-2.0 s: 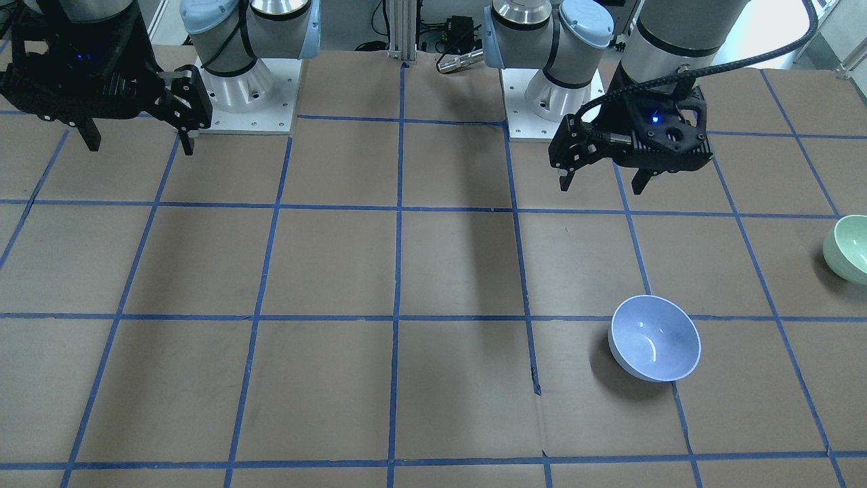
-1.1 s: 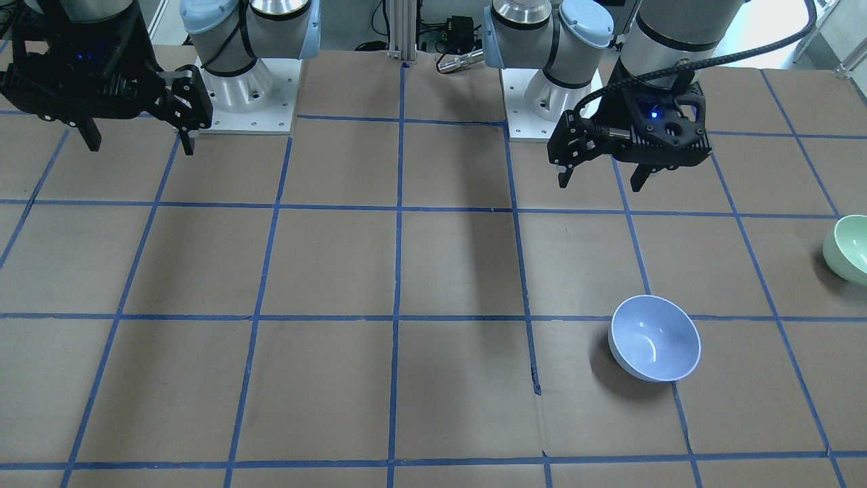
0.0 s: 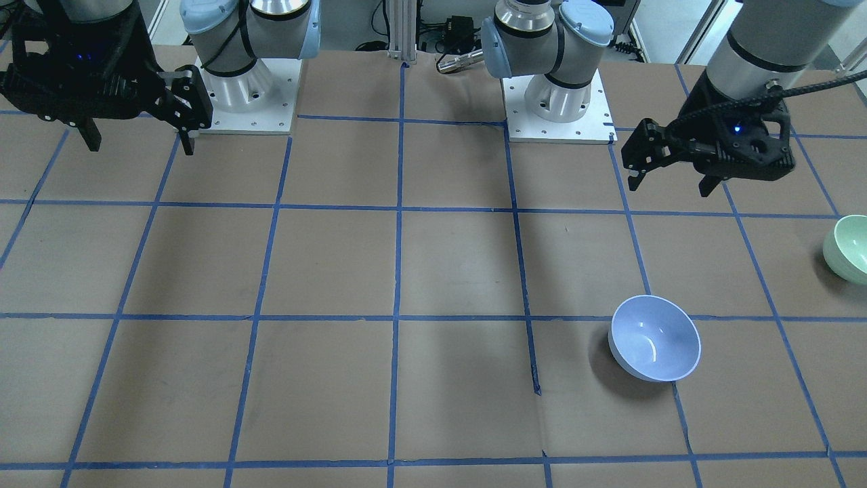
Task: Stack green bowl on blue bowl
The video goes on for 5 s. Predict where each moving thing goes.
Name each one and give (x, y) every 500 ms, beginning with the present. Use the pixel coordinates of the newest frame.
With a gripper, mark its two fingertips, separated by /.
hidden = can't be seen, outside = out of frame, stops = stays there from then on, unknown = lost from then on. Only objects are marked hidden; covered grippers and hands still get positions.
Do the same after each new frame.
robot's left gripper: (699, 192)/(634, 187) (798, 184)/(734, 172) (852, 166)/(798, 143) outside/(836, 135) outside/(846, 149) outside/(837, 169) outside/(838, 182) (864, 227)/(837, 193) (858, 234)/(833, 199) (855, 241)/(831, 208) (850, 240)/(832, 214)

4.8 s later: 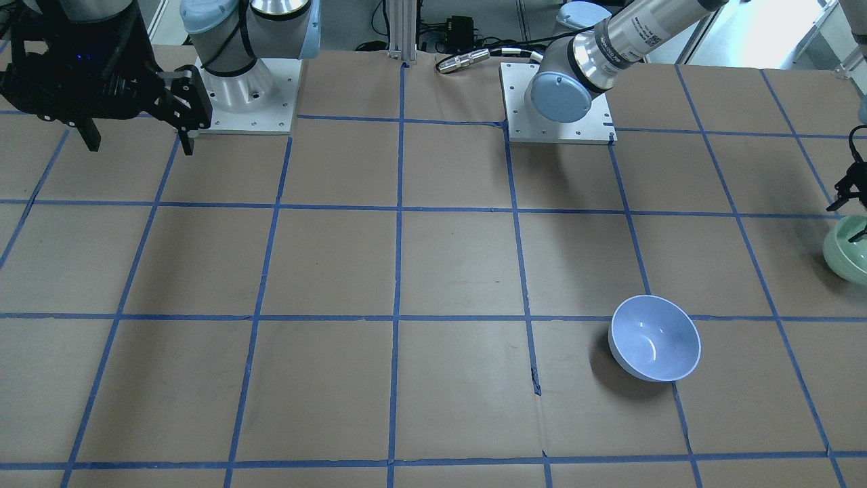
green bowl: (863, 249) (864, 249) (865, 249) (866, 250) (866, 250) (866, 257) (866, 271) (825, 296) (768, 324) (709, 320) (681, 318)
robot's left gripper: (853, 241)/(831, 211) (843, 232)/(837, 223) (842, 228)/(841, 226) (843, 228)/(841, 226) (847, 227)/(846, 225) outside/(866, 221) outside (852, 267)/(850, 264) (746, 283)/(745, 281) (671, 276)/(671, 274) (668, 285)/(668, 282)

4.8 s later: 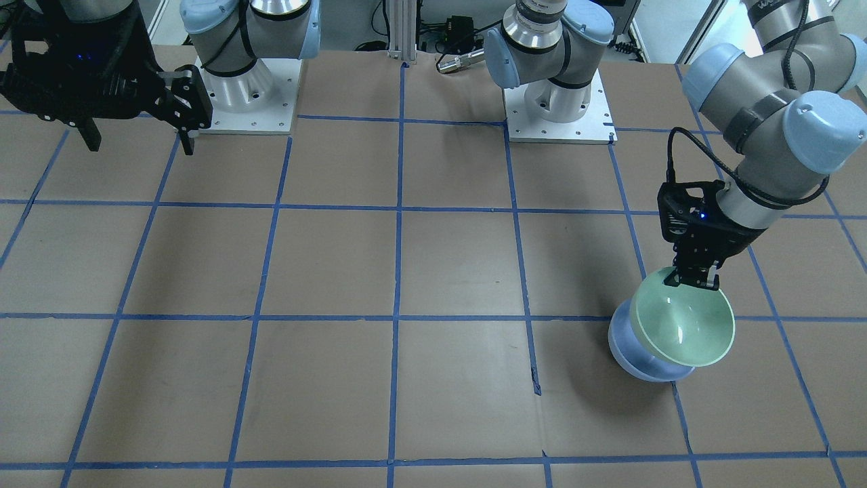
green bowl: (681, 317) (681, 320) (680, 323) (674, 327) (666, 330) (660, 333) stops
robot's left gripper: (668, 282)/(667, 280) (670, 288)/(670, 286) (669, 290)/(669, 287) (663, 290)/(662, 287) (662, 298)/(659, 280) (680, 303)/(668, 261) (685, 258)/(657, 213) (667, 237)/(615, 198) (660, 225)/(599, 201) (642, 210)/(578, 198) (639, 192)/(574, 187)

